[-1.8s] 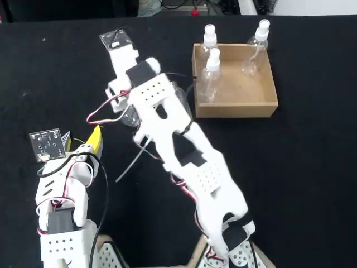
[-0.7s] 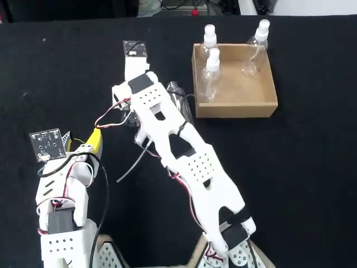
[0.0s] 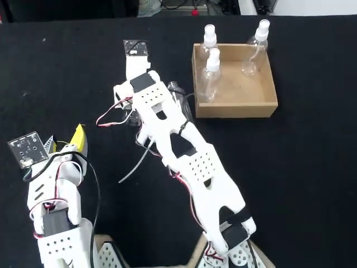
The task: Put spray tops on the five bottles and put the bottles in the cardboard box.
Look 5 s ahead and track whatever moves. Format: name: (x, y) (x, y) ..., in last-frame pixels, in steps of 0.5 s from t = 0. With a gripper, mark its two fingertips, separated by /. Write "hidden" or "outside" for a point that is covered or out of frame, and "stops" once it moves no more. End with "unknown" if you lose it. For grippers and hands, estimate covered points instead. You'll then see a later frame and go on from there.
clear plastic bottle: (133, 104) (132, 104) (128, 108) (123, 113) (170, 142) (239, 175) (244, 174) hidden (269, 171) (269, 171) (273, 172)
right gripper: (122, 107)/(146, 105) (122, 106)/(143, 104) (117, 111)/(139, 107) (113, 116)/(134, 109) (159, 146)/(181, 137) (229, 181)/(250, 170) (234, 179)/(255, 168) (249, 169)/(274, 162) (273, 164)/(303, 158) (266, 164)/(295, 155) (262, 172)/(288, 160)

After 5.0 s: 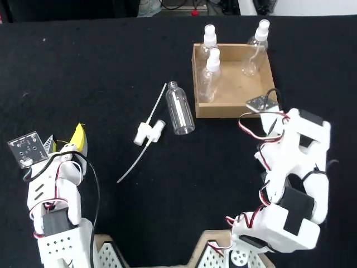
clear plastic bottle: (273, 172) hidden hidden hidden (329, 150) (329, 150) (329, 150) (329, 150) hidden hidden (236, 128)
right gripper: (262, 172)/(288, 160) (287, 160)/(310, 151) (301, 153)/(325, 150) (308, 149)/(332, 151) (313, 143)/(338, 152) (315, 141)/(339, 153) (317, 141)/(340, 153) (312, 137)/(335, 148) (298, 128)/(323, 136) (284, 120)/(310, 124) (221, 124)/(249, 114)

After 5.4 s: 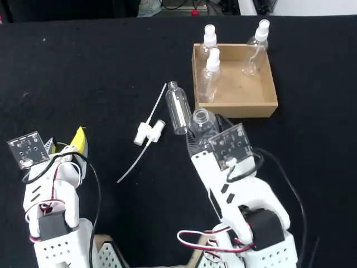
clear plastic bottle: (205, 130) (207, 140) (206, 140) (205, 141) (204, 142) stops
white spray top with tube: (148, 118) (148, 118) (148, 118) (145, 116) (136, 110) (133, 107) stops
left gripper: (54, 137)/(81, 127) (78, 126)/(108, 122) (109, 125)/(134, 123) (119, 122)/(141, 122) (99, 117)/(120, 117) (88, 110)/(110, 105) (103, 108)/(126, 105) (104, 113)/(127, 112) (82, 112)/(105, 109) (99, 106)/(122, 104) (108, 104)/(132, 103)
right gripper: (189, 128)/(218, 114) (190, 138)/(219, 123) (190, 139)/(218, 124) (189, 140)/(217, 124) (188, 141)/(216, 125) (188, 142)/(216, 126) stops

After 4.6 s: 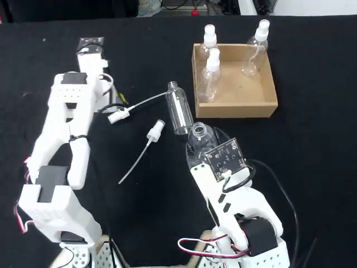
white spray top with tube: (133, 107) (133, 107) (133, 107) (131, 106) (123, 101) (110, 98) (106, 101) (106, 101) (105, 96) (104, 90) (100, 100)
left gripper: (104, 104)/(128, 103) (109, 104)/(133, 103) (105, 105)/(129, 104) (103, 106)/(126, 105) (108, 108)/(131, 107) (90, 108)/(112, 106) (63, 100)/(85, 93) (75, 98)/(93, 87) (80, 91)/(88, 94) (85, 85)/(84, 101) (88, 86)/(82, 99)

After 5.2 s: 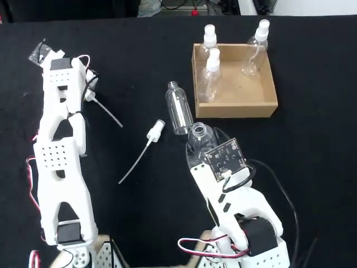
clear plastic bottle: (203, 143) (203, 143) (203, 143) (187, 146) (171, 149) (164, 149) stops
white spray top with tube: (98, 104) hidden hidden hidden (75, 113) (92, 107) (121, 97) (150, 88) (162, 88) (164, 95) (165, 104)
left gripper: (89, 87)/(81, 98) (80, 101)/(95, 99) (80, 105)/(110, 115) (77, 98)/(100, 102) (74, 90)/(90, 90) (89, 81)/(105, 80) (117, 70)/(135, 71) (146, 60)/(166, 62) (158, 60)/(179, 63) (160, 67)/(182, 70) (157, 73)/(181, 77)
right gripper: (187, 143)/(214, 127) (187, 143)/(214, 127) (187, 143)/(214, 127) (172, 145)/(198, 129) (157, 148)/(182, 131) (151, 148)/(175, 132) stops

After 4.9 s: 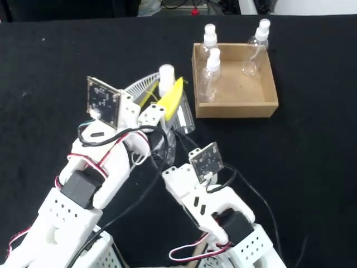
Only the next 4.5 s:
clear plastic bottle: (163, 149) (163, 149) (163, 149) (184, 141) (219, 129) (241, 98) (252, 75) (246, 69) (243, 67) (241, 66)
white spray top with tube: (165, 100) (164, 116) (163, 132) (186, 127) (225, 112) (246, 83) (257, 59) (250, 53) (248, 50) (246, 50)
left gripper: (161, 73)/(182, 76) (142, 75)/(173, 79) (124, 78)/(164, 82) (94, 98)/(131, 96) (86, 127)/(110, 121) (86, 135)/(107, 127) stops
right gripper: (150, 147)/(174, 131) (150, 147)/(174, 131) (150, 147)/(174, 131) (171, 138)/(198, 125) (206, 122)/(238, 114) (227, 88)/(260, 85) (241, 65)/(267, 67) (236, 58)/(261, 61) (233, 55)/(258, 59) (231, 55)/(256, 59)

